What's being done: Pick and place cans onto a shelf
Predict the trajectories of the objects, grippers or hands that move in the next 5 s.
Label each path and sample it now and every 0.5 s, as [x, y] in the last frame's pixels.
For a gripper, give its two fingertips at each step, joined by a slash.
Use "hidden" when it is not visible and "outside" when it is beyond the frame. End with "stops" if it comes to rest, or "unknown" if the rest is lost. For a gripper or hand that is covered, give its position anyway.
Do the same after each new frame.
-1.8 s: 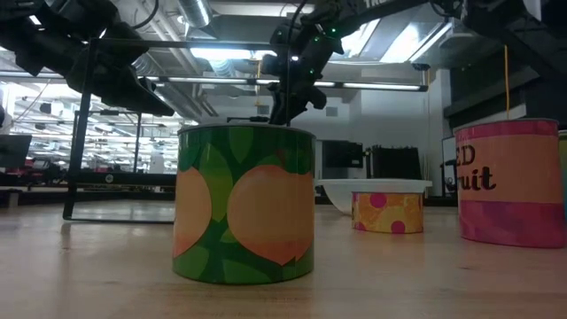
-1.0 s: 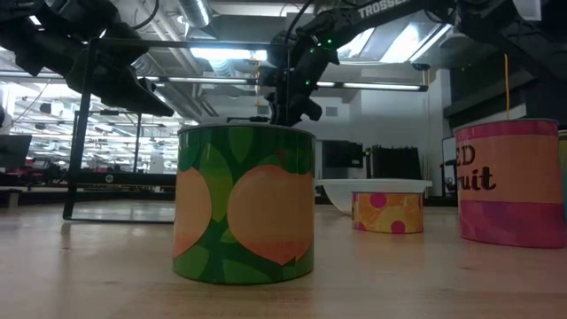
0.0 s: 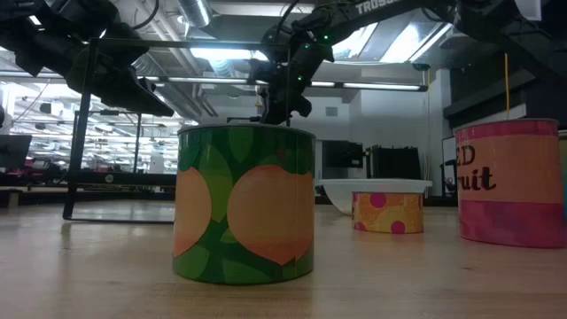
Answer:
robot's right gripper: [257, 134]/[257, 134] [259, 136]/[259, 136] [259, 136]/[259, 136] [258, 136]/[258, 135] [258, 135]/[256, 134] [256, 134]/[255, 133] [246, 127]/[247, 127] [244, 137]/[245, 138] [246, 139]/[246, 139] [257, 139]/[257, 139] [255, 137]/[255, 137]

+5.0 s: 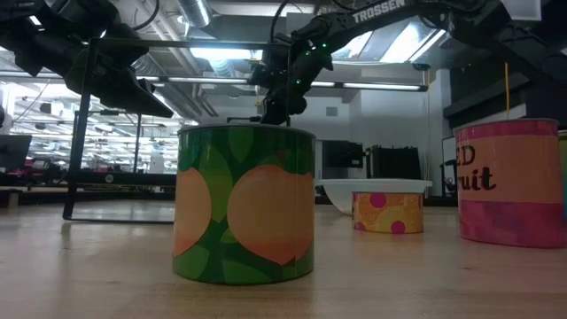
robot's right gripper: [255, 137]/[255, 137] [258, 126]/[258, 126] [257, 128]/[257, 128] [256, 135]/[256, 135] [257, 135]/[256, 135] [256, 120]/[254, 120] [292, 76]/[288, 79] [330, 63]/[325, 70] [421, 42]/[416, 52] [521, 41]/[517, 53] [519, 119]/[519, 125]

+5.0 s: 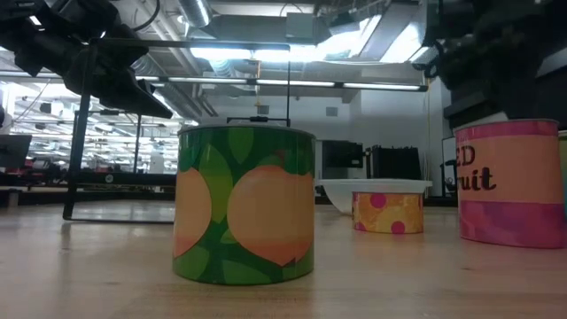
light green can: hidden hidden hidden hidden hidden hidden hidden [394, 96] [318, 98] [272, 128] [268, 142]
robot's right gripper: [519, 119]/[519, 125] [508, 130]/[511, 134] [505, 132]/[509, 136] [503, 133]/[507, 137] [513, 153]/[517, 157] [509, 156]/[510, 157] [472, 135]/[472, 135] [400, 55]/[400, 55] [319, 60]/[319, 60] [277, 106]/[277, 106] [272, 117]/[272, 117]

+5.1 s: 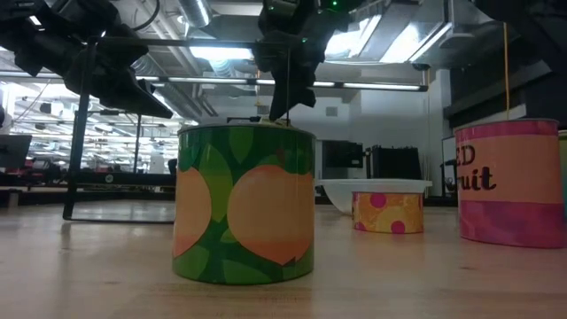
light green can: [268, 145] [265, 149] [264, 151] [264, 151] [264, 151] [264, 151] [264, 151] [264, 151] [262, 151] [258, 151] [239, 149]
robot's left gripper: [171, 114]/[167, 113] [171, 114]/[167, 113] [171, 114]/[167, 113] [175, 106]/[172, 105] [193, 57]/[191, 55] [228, 47]/[226, 41] [265, 76]/[263, 74] [259, 116]/[254, 116] [259, 129]/[255, 130] [256, 130]/[256, 130] [237, 100]/[237, 100]
robot's right gripper: [272, 119]/[272, 119] [268, 118]/[268, 119] [267, 116]/[268, 118] [295, 92]/[295, 93] [351, 92]/[351, 93] [407, 91]/[406, 93] [421, 104]/[420, 106] stops

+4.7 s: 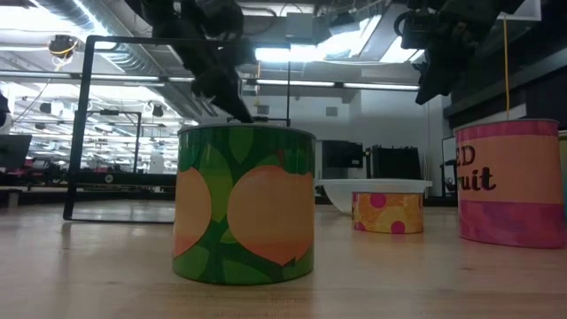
light green can: [256, 151] [227, 148] [203, 147] [202, 152] hidden hidden hidden hidden hidden hidden hidden
robot's left gripper: [252, 122]/[252, 123] [222, 97]/[222, 97] [209, 123]/[209, 123] [210, 125]/[210, 125] [211, 125]/[211, 124] [212, 106]/[213, 105] [182, 76]/[182, 74] [171, 97]/[170, 95] [168, 107]/[167, 105] [171, 102]/[170, 101] [171, 102]/[170, 101]
robot's right gripper: [419, 103]/[418, 105] [419, 103]/[418, 105] [418, 103]/[418, 105] [418, 103]/[418, 105] [418, 103]/[418, 105] [419, 103]/[418, 105] [420, 100]/[419, 104] [435, 64]/[429, 80] outside outside outside

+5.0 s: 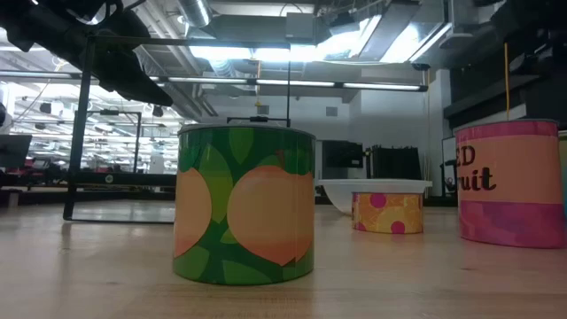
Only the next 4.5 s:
blue and yellow can: [564, 181] [564, 181] [564, 181] [564, 181] [564, 180] [557, 170] [507, 128] [411, 98] [327, 116] [283, 139]
robot's right gripper: outside outside outside outside outside outside [544, 81]/[544, 81] [434, 61]/[434, 61] [334, 87]/[334, 87] [286, 111]/[286, 111]

